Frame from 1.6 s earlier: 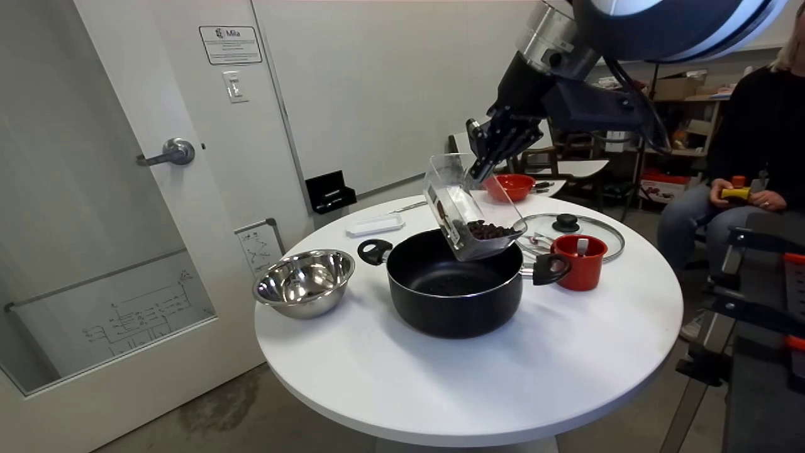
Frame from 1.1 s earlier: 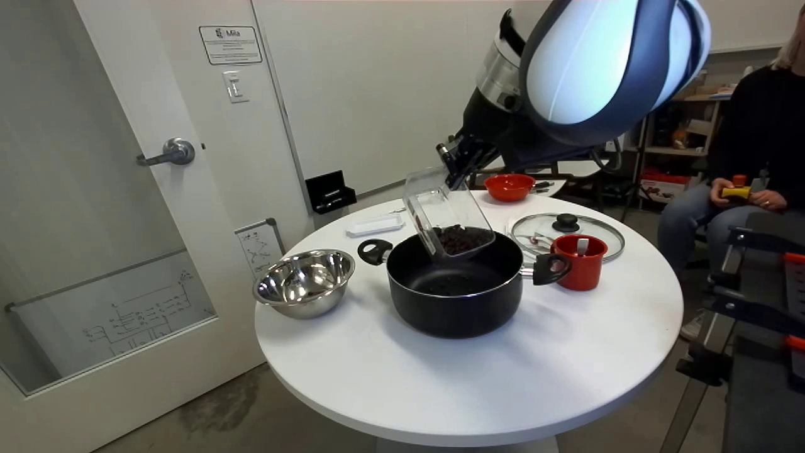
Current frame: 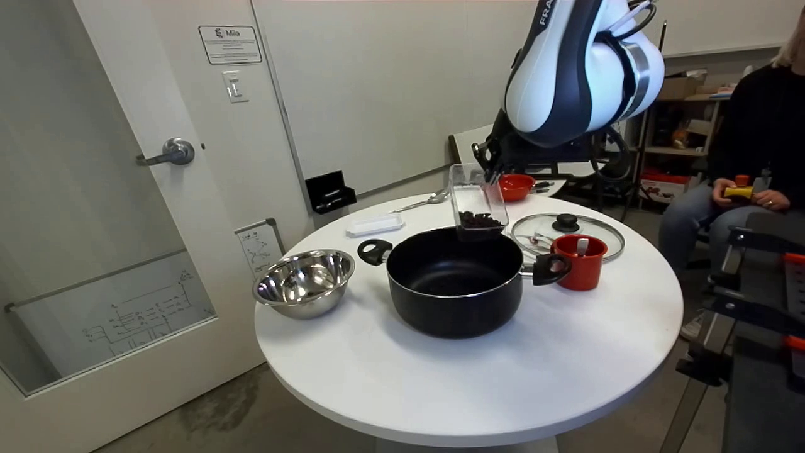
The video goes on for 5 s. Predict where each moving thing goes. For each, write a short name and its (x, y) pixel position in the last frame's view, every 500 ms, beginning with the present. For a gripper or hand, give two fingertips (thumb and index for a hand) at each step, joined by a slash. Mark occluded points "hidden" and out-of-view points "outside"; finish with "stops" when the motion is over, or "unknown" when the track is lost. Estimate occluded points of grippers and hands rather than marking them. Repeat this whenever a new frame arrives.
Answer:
clear plastic container with dark pieces: (478, 201) (483, 188) (497, 188) (491, 183) (483, 178) (483, 177) (480, 175) (472, 170) (472, 182) (472, 206) (468, 211)
yellow handheld device: (738, 191) (736, 190) (747, 188) (777, 194) hidden hidden hidden hidden hidden hidden hidden
hand on the left: (735, 185)/(732, 203) (732, 183)/(729, 200) (748, 179)/(741, 197) (781, 185)/(773, 202) (802, 194)/(799, 210) outside outside (804, 200)/(804, 209) outside outside outside
gripper: (488, 182)/(486, 182) (499, 171)/(497, 171) (521, 179)/(520, 179) (519, 175)/(518, 175) (508, 171)/(507, 170) (509, 171)/(508, 171) (505, 169)/(504, 168) (496, 159)/(495, 158) (499, 178)/(498, 178) (499, 204)/(498, 204) (489, 204)/(488, 204)

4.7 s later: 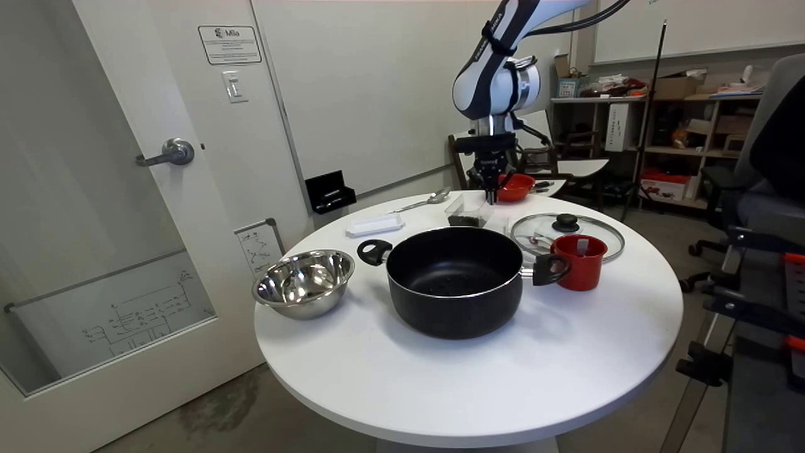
gripper: (494, 204)/(493, 204) (488, 205)/(487, 205) (488, 210)/(487, 210) (488, 210)/(487, 210) (490, 212)/(489, 212) (499, 213)/(485, 212) (509, 193)/(478, 191) (555, 178)/(519, 184) (564, 176)/(526, 184) (590, 180)/(551, 185) (640, 201)/(595, 202)

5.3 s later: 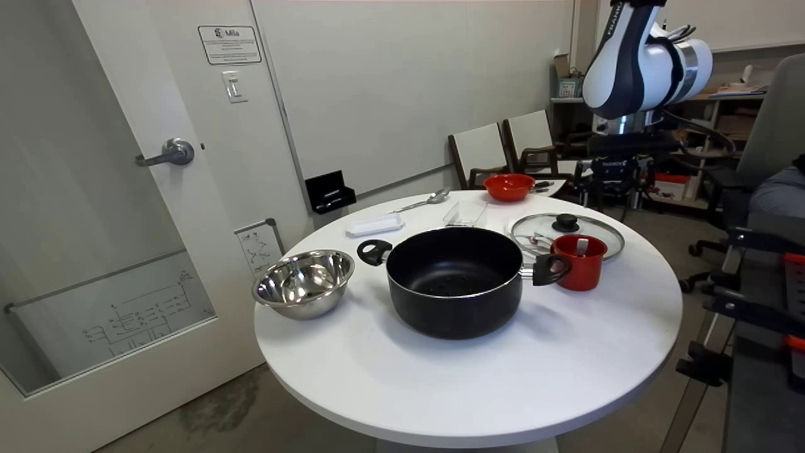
gripper: (631, 206)/(586, 207) (604, 202)/(560, 201) (603, 192)/(559, 193) (598, 193)/(555, 196) (596, 204)/(554, 206) (593, 209)/(553, 209) (596, 221)/(555, 222) (592, 225)/(555, 226) (581, 227)/(560, 227) stops

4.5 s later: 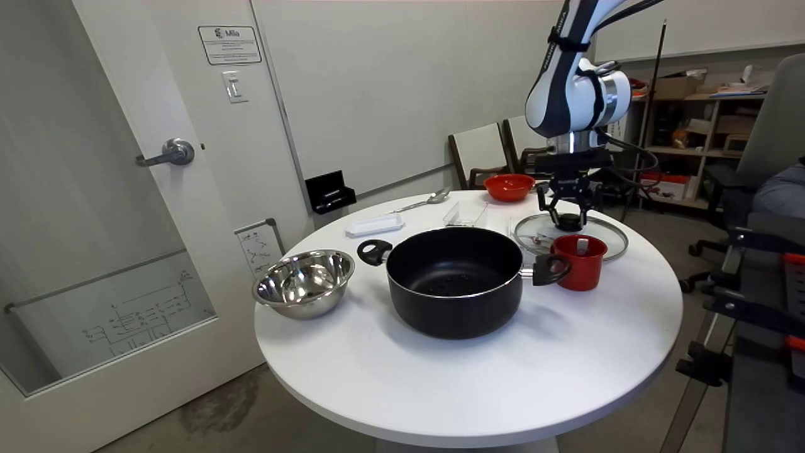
glass lid with black knob: (571, 237) (573, 237) (580, 234) (583, 227) (576, 210) (568, 198) (560, 190) (548, 190) (543, 209) stops
gripper: (581, 227)/(560, 227) (583, 226)/(561, 225) (591, 225)/(569, 224) (594, 216)/(572, 216) (584, 199)/(562, 199) (576, 185)/(553, 187) (568, 173)/(546, 176) (556, 173)/(532, 177) (553, 189)/(526, 194) stops

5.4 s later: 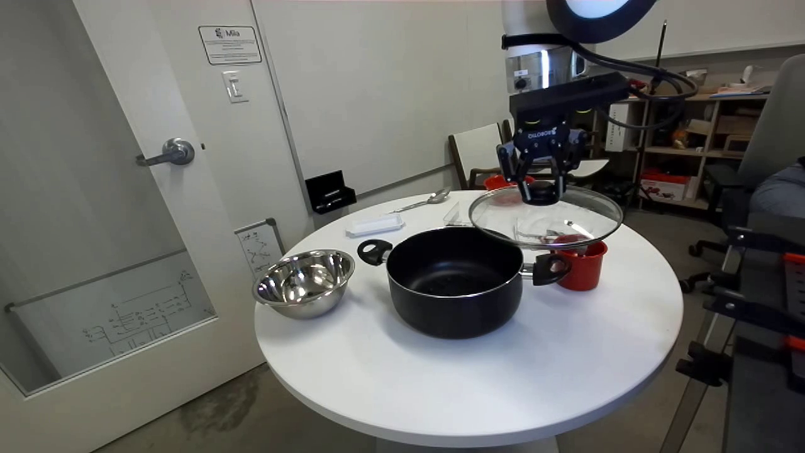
glass lid with black knob: (546, 216) (518, 217) (492, 225) (470, 236) (461, 246) (458, 251) (456, 256) (453, 253) (452, 248) (452, 251) (448, 256)
gripper: (555, 195)/(527, 200) (529, 197)/(501, 202) (503, 202)/(476, 210) (478, 213)/(451, 221) (469, 224)/(443, 231) (468, 228)/(442, 235) (468, 235)/(442, 243) (464, 234)/(438, 241) (461, 226)/(436, 233) (462, 233)/(437, 240) (459, 236)/(434, 242)

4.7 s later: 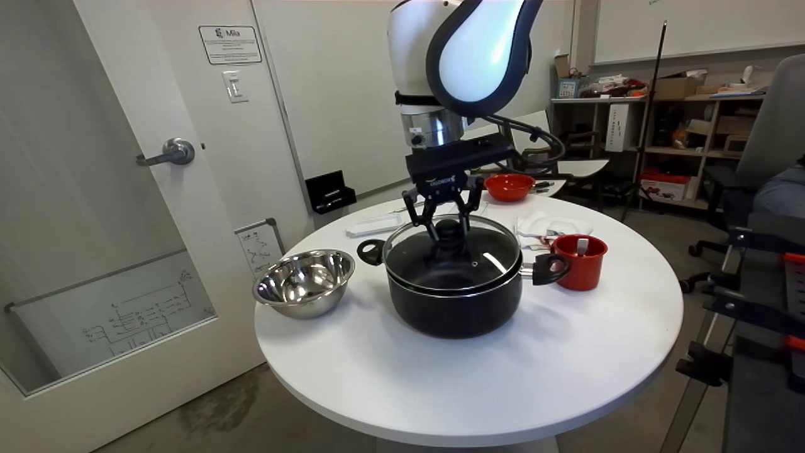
glass lid with black knob: (452, 253) (447, 258) (445, 260) (443, 262) (439, 264) (437, 267) (434, 270) (431, 272) (427, 272) (425, 271) (423, 266)
black two-handled pot: (454, 281) (449, 281) (447, 282) (445, 283) (440, 286) (438, 288) (436, 291) (433, 294) (429, 296) stops
gripper: (461, 233)/(437, 240) (458, 238)/(433, 245) (456, 240)/(431, 248) (454, 240)/(429, 248) (450, 242)/(426, 250) (448, 243)/(423, 252) (446, 246)/(423, 257) (442, 247)/(420, 260) (439, 245)/(418, 261) (434, 248)/(413, 263) (435, 236)/(413, 248)

